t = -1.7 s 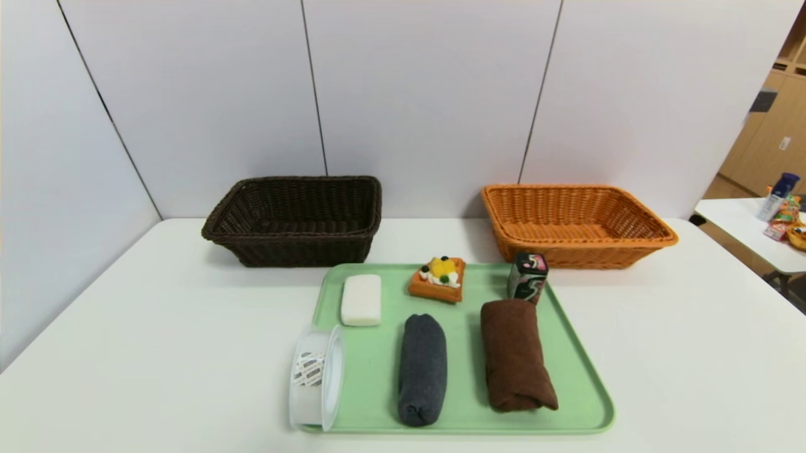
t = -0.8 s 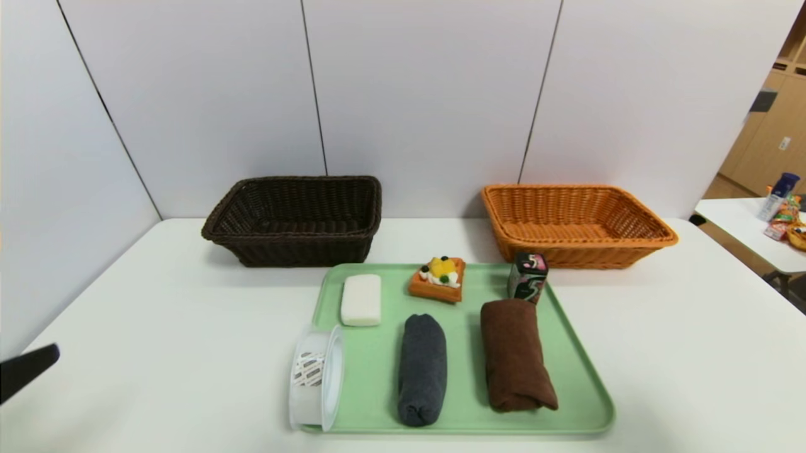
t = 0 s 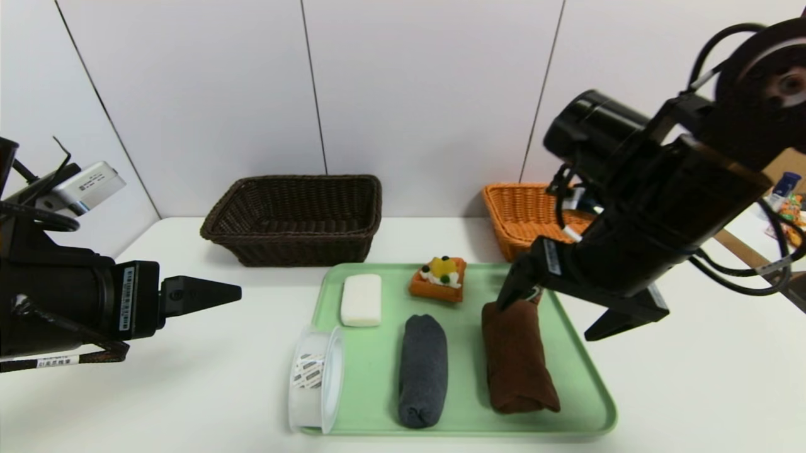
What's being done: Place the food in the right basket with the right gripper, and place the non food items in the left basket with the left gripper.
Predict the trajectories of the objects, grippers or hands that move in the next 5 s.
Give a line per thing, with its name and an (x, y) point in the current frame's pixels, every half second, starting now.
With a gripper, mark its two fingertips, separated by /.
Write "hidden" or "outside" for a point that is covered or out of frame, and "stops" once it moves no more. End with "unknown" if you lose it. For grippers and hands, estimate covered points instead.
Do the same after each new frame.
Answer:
brown rolled towel: (516, 357) (516, 357) (516, 357) (512, 357) (487, 267) (444, 158) (376, 125) (354, 171) (347, 196) (340, 210) (339, 210)
robot's left gripper: (157, 307)/(229, 296) (150, 317)/(223, 304) (141, 323)/(214, 311) (130, 333)/(204, 321) (126, 337)/(201, 325) (127, 340)/(201, 329) (125, 361)/(201, 345) (96, 392)/(174, 376) (83, 393)/(162, 374) (83, 383)/(160, 364) (63, 346)/(138, 322)
robot's right gripper: (513, 305)/(596, 330) (483, 343)/(564, 360) (475, 349)/(551, 362) (487, 351)/(519, 357) (494, 325)/(510, 329) (437, 139)/(452, 146) (365, 117)/(377, 119) (348, 171)/(358, 170) (338, 179)/(370, 177) (328, 151)/(372, 150) (356, 114)/(419, 121)

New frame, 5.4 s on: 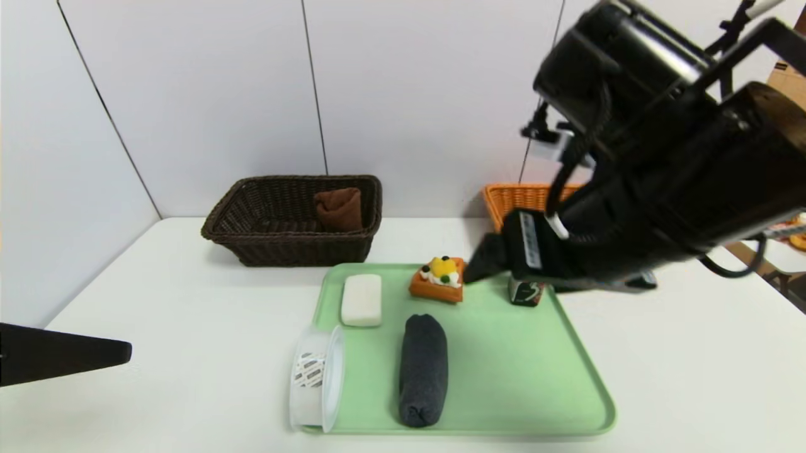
white plastic soap dish: (316, 379) (316, 379) (316, 379) (316, 379) (316, 379) (316, 379) (328, 370) (346, 357) (317, 292) (275, 213) (279, 206)
robot's left gripper: (32, 363)/(111, 351) (159, 339)/(252, 338) (231, 340)/(320, 351) (265, 349)/(349, 364) (289, 362)/(368, 374) (290, 369)/(367, 380) (306, 371)/(348, 377) (342, 358)/(368, 358) (321, 217)/(345, 209) (239, 160)/(257, 150) (248, 187)/(275, 174)
robot's right gripper: (463, 265)/(547, 272) (613, 391)/(718, 392) (695, 312)/(779, 292) (676, 251)/(759, 245) (640, 247)/(714, 244) (640, 260)/(714, 257) (649, 275)/(723, 271) (653, 278)/(729, 273) (658, 282)/(734, 278) (662, 282)/(739, 277) (672, 283)/(750, 278)

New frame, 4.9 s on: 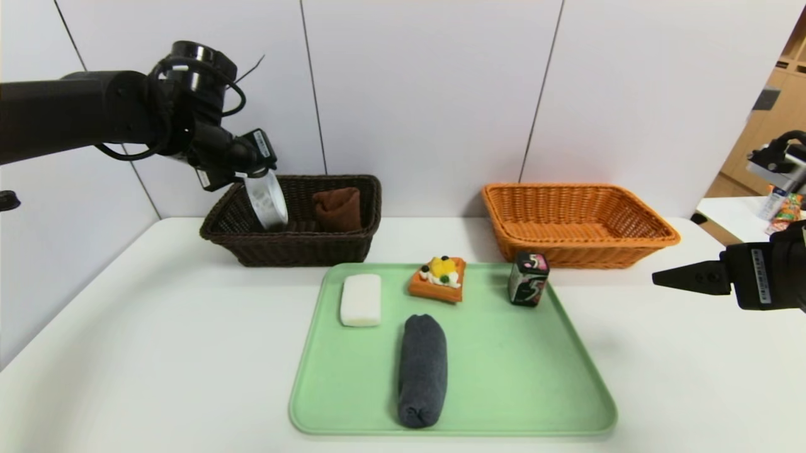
white plastic soap dish: (264, 198) (307, 223) (304, 223) hidden hidden hidden hidden hidden (304, 223) stops
dark gray rolled towel: (423, 370) (423, 370) (423, 370) (423, 370) (423, 370) (423, 370) (406, 301) (387, 227) (360, 165) (284, 175) (271, 201)
robot's left gripper: (248, 176)/(269, 166) (241, 187)/(279, 170) (302, 162)/(362, 132) (358, 316)/(450, 318) (387, 364)/(470, 385) (388, 351)/(459, 364) (415, 358)/(450, 363) (464, 316)/(474, 315) (363, 143)/(370, 138) (265, 150)/(270, 145) (265, 190)/(276, 183)
robot's right gripper: (670, 282)/(748, 278) (677, 291)/(755, 286) (671, 298)/(748, 293) (671, 313)/(747, 307) (670, 319)/(746, 313) (668, 325)/(743, 317) (667, 327)/(742, 318) (665, 332)/(740, 322) (660, 322)/(734, 314) stops

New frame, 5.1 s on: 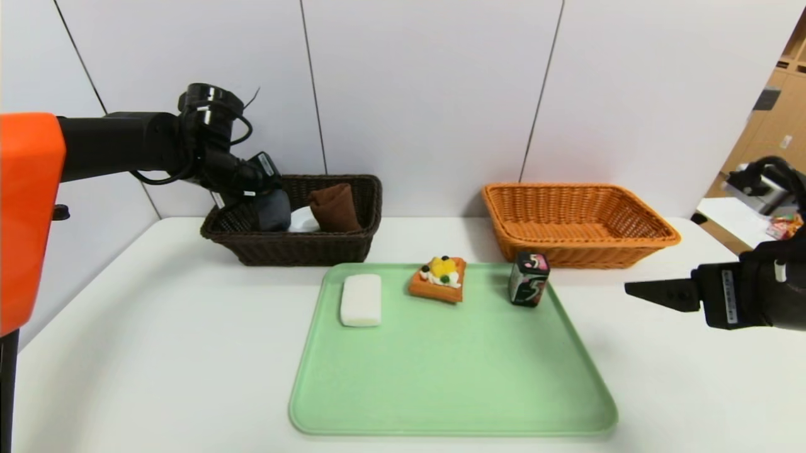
black chewing gum container: (528, 278) (528, 278) (528, 278) (528, 278) (528, 278) (525, 278) (514, 272) (517, 258) (550, 230) (583, 203) (594, 206)
robot's left gripper: (260, 197)/(278, 186) (247, 192)/(280, 171) (219, 195)/(264, 167) (190, 221)/(245, 188) stops
robot's right gripper: (646, 299)/(718, 291) (588, 230)/(657, 228) (534, 236)/(602, 246) (510, 260)/(575, 266) (500, 268)/(562, 273) (511, 273)/(538, 274) (510, 270)/(536, 273) (495, 218)/(518, 226) (544, 165)/(567, 171) (578, 185)/(601, 189) (593, 199)/(616, 202)

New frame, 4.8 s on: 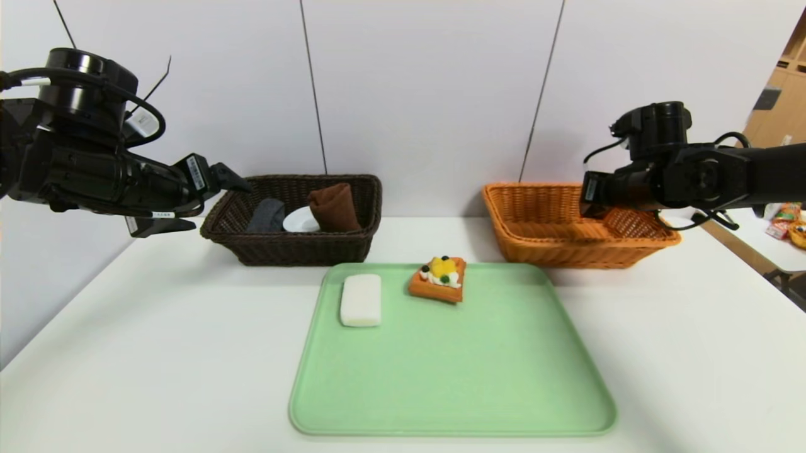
black chewing gum container: (596, 203) (592, 211) (581, 218) (579, 218) (579, 218) (579, 218) (579, 218) (579, 218) (579, 218) hidden hidden
robot's left gripper: (190, 225)/(244, 192) (190, 227)/(244, 194) (188, 227)/(243, 194) (184, 231)/(239, 197) (171, 258)/(231, 223) (154, 284)/(220, 252) (154, 317)/(223, 291) (145, 327)/(214, 302) (143, 334)/(212, 310) (144, 342)/(213, 319) (148, 345)/(215, 322)
robot's right gripper: (594, 192)/(618, 195) (591, 203)/(614, 206) (586, 200)/(621, 204) (587, 174)/(638, 180) (529, 163)/(590, 172) (445, 222)/(508, 245) (416, 255)/(476, 274) (414, 264)/(474, 274) (409, 264)/(467, 272) stops

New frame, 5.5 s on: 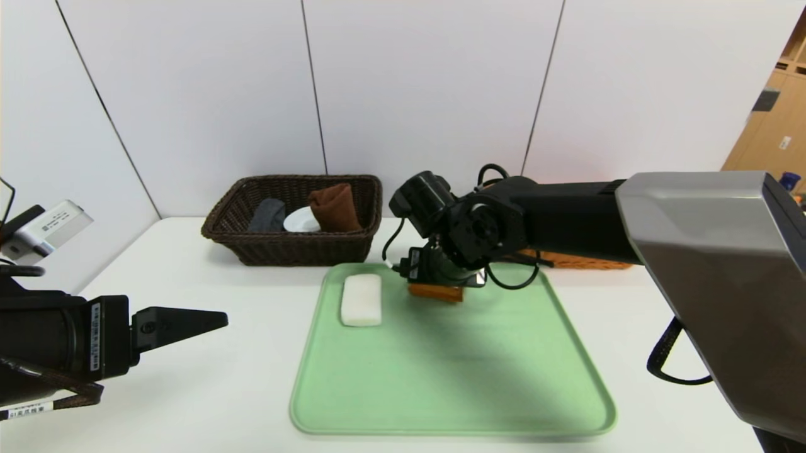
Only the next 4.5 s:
waffle with fruit topping: (437, 279) (437, 280) (441, 283) (443, 284) (446, 284) (462, 234) (530, 201) (571, 187) (553, 206) (541, 219)
robot's left gripper: (147, 345)/(214, 323) (146, 350)/(213, 328) (147, 346)/(214, 324) (146, 347)/(214, 325) (146, 348)/(213, 326) (146, 359)/(214, 338) (146, 365)/(214, 344) (145, 367)/(213, 347) (150, 365)/(218, 347) (155, 365)/(223, 347)
robot's right gripper: (414, 273)/(468, 275) (414, 275)/(467, 277) (425, 277)/(458, 278) (431, 277)/(459, 278) (432, 270)/(461, 272) (447, 218)/(478, 224) (564, 157)/(593, 169) (558, 173)/(582, 185) (543, 192)/(567, 203) (535, 204)/(558, 214)

